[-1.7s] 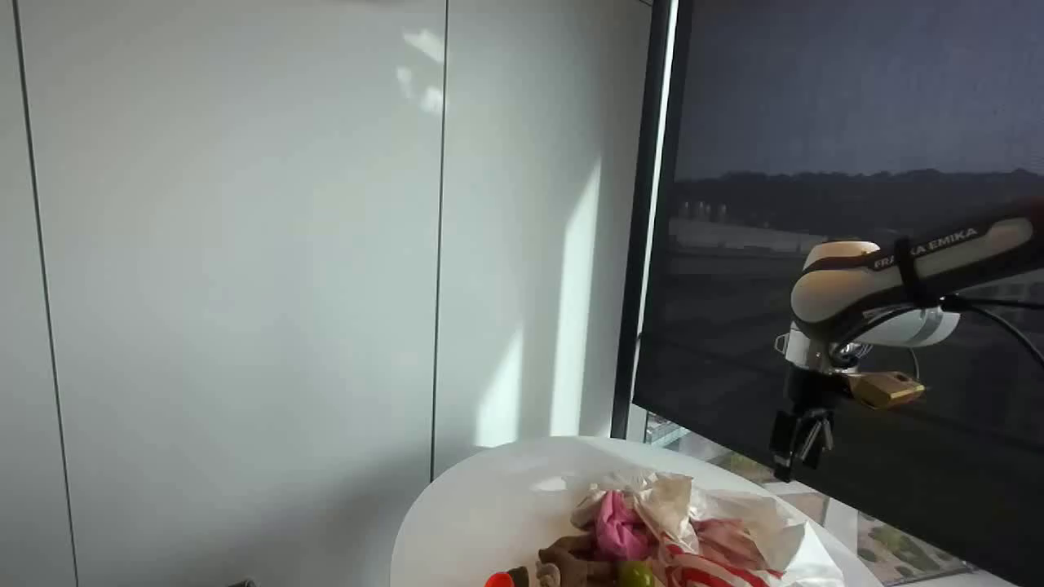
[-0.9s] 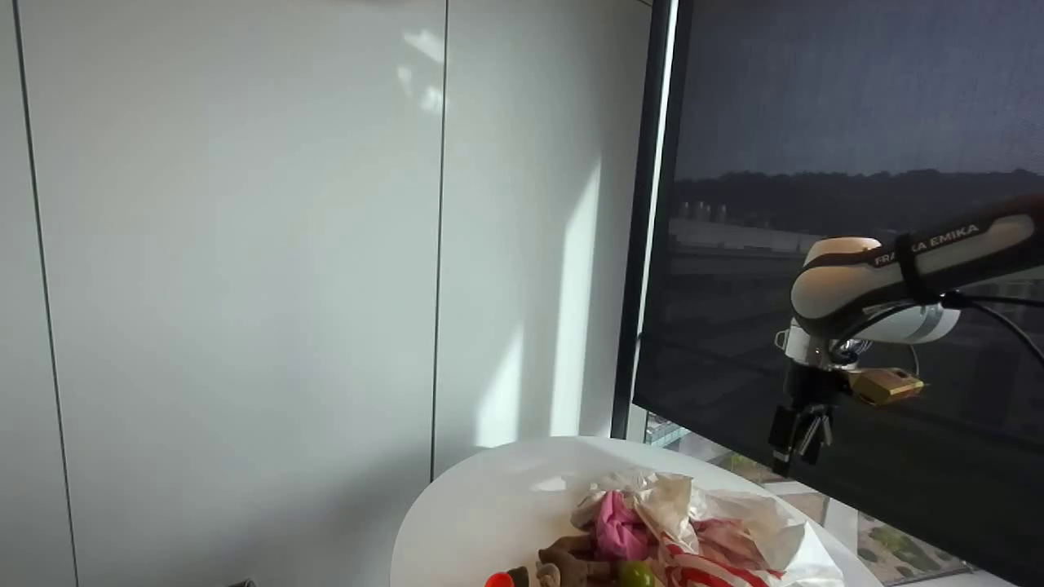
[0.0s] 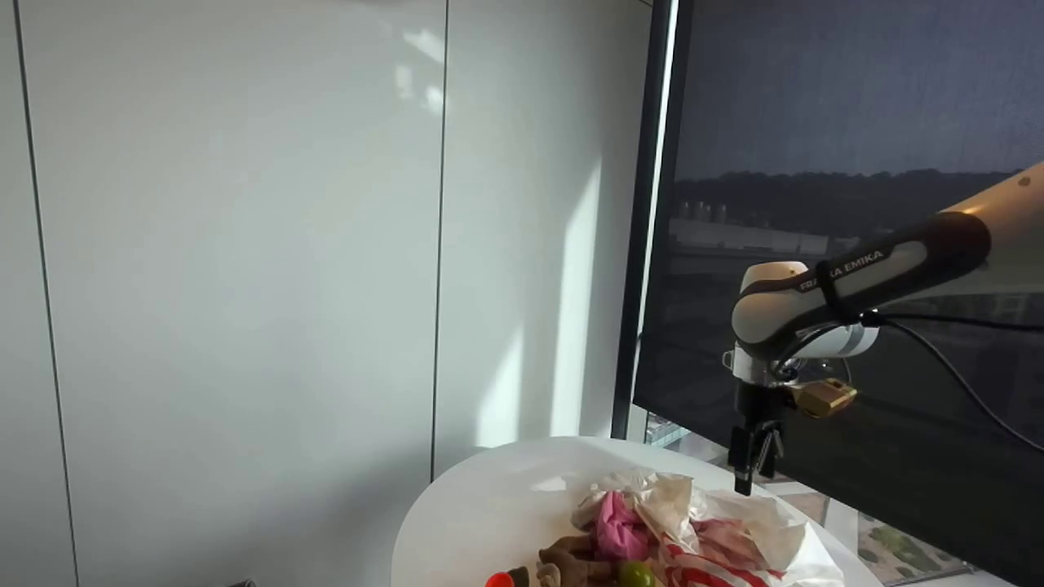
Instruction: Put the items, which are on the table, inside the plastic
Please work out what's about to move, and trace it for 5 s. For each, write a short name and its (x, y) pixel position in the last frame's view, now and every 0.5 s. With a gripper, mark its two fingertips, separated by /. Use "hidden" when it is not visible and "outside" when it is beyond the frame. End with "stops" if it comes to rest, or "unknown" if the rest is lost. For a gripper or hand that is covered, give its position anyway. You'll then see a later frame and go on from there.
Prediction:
yellow tub with magenta lid: hidden hidden hidden hidden hidden hidden hidden (688, 580) (725, 518) (742, 508) (748, 522)
gripper: (767, 477)/(746, 493) (768, 533)/(755, 557) (725, 564)/outside (705, 569)/outside (702, 576)/outside outside outside (694, 584)/outside (719, 499)/(712, 514) (765, 477)/(756, 491) (754, 506)/(745, 520)

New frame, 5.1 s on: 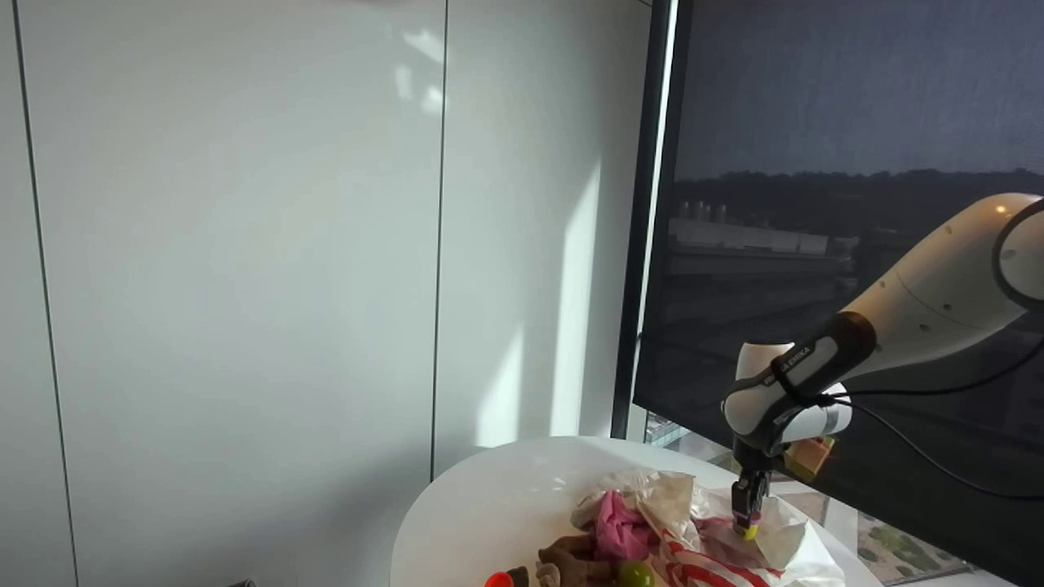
yellow tub with magenta lid: (749, 523) (739, 535) (729, 546) (719, 556) (719, 556) (719, 556) (719, 556) (719, 556) (719, 556) (719, 557) hidden
olive-green toy fruit: (636, 576) (636, 576) (636, 576) (636, 576) (640, 575) (642, 573) (639, 569) (663, 528) (716, 500) (746, 530) (750, 555)
gripper: (754, 511)/(745, 525) (743, 499)/(727, 522) (702, 499)/(688, 525) (675, 532)/(654, 557) (665, 548)/(637, 569) (657, 561)/(626, 580) (652, 577)/outside (666, 523)/(644, 538) (744, 485)/(719, 497) (756, 528)/(732, 541) (751, 509)/(721, 526)

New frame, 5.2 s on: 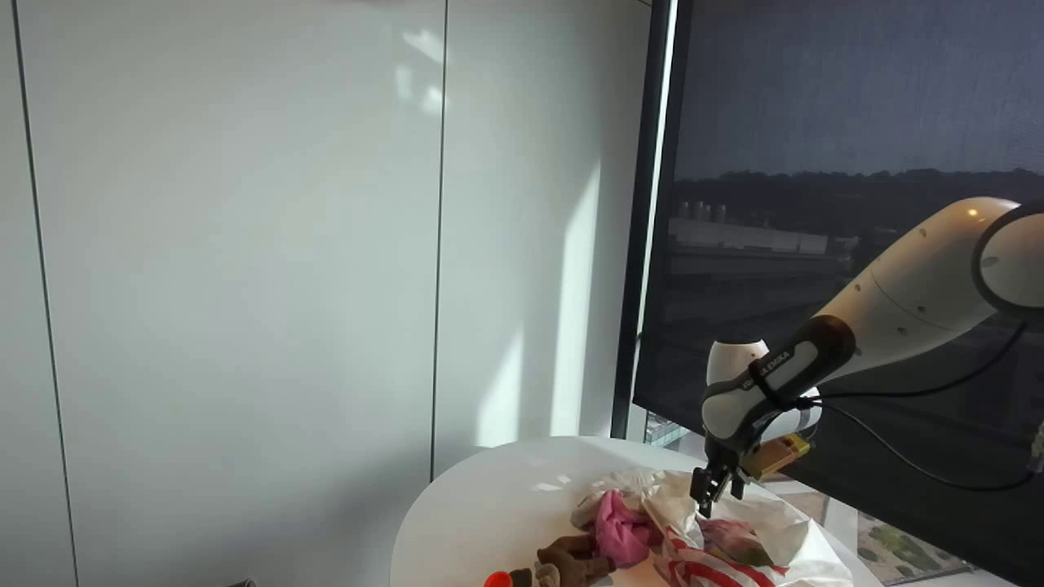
gripper: (734, 497)/(705, 515) (680, 541)/(663, 572) outside outside outside outside outside outside outside outside (651, 526)/(649, 557)

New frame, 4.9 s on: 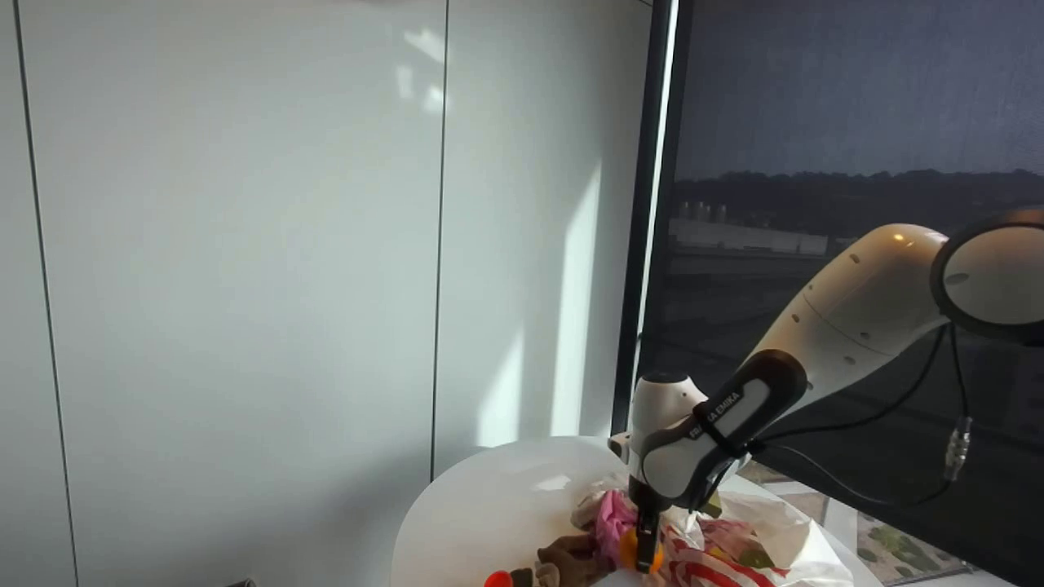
orange toy fruit: (641, 551) (728, 492) (731, 512) (722, 535) stops
gripper: (642, 539)/(641, 572) (737, 478)/(725, 502) (755, 505)/(740, 527) (750, 509)/(731, 534) (712, 502)/(695, 531) outside outside outside outside (649, 565)/outside (727, 472)/(725, 501)

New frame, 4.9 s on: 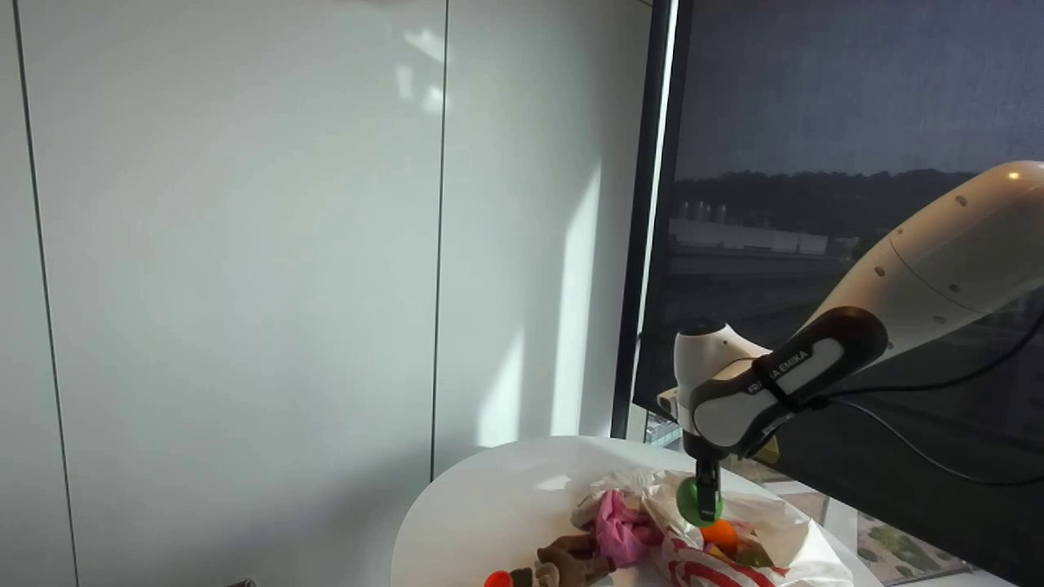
bright green ball: (700, 501) (725, 518) (746, 534) (739, 544) (731, 554) (731, 561) stops
gripper: (708, 488)/(708, 518) (762, 482)/(757, 511) (759, 525)/(752, 553) (749, 541)/(741, 561) (751, 557)/(740, 576) (714, 517)/(710, 546) (655, 532)/(658, 569) (608, 548)/outside (570, 581)/outside outside outside

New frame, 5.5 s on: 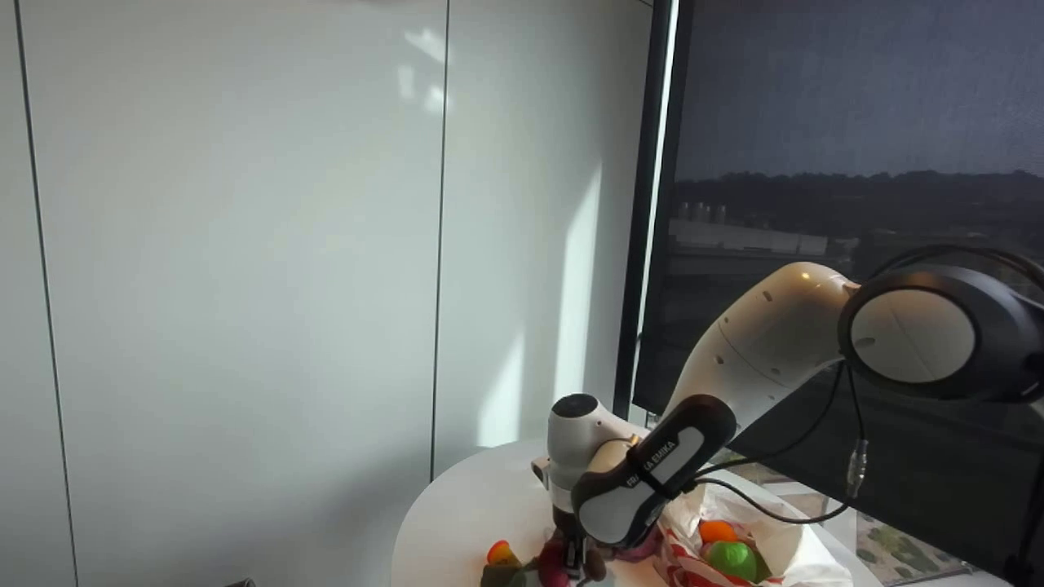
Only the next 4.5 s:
brown and red plush toy: (551, 567) (619, 496) (648, 427) (680, 452) (713, 477) (736, 498) (723, 499) (724, 503) (744, 516) (764, 549)
gripper: (573, 565)/(572, 577) (629, 484)/(626, 493) (660, 425)/(655, 431) (712, 424)/(707, 428) (739, 477)/(734, 480) (752, 496)/(748, 499) (737, 496)/(735, 500) (730, 504)/(728, 507) (761, 519)/(758, 521) (793, 576)/(790, 580)

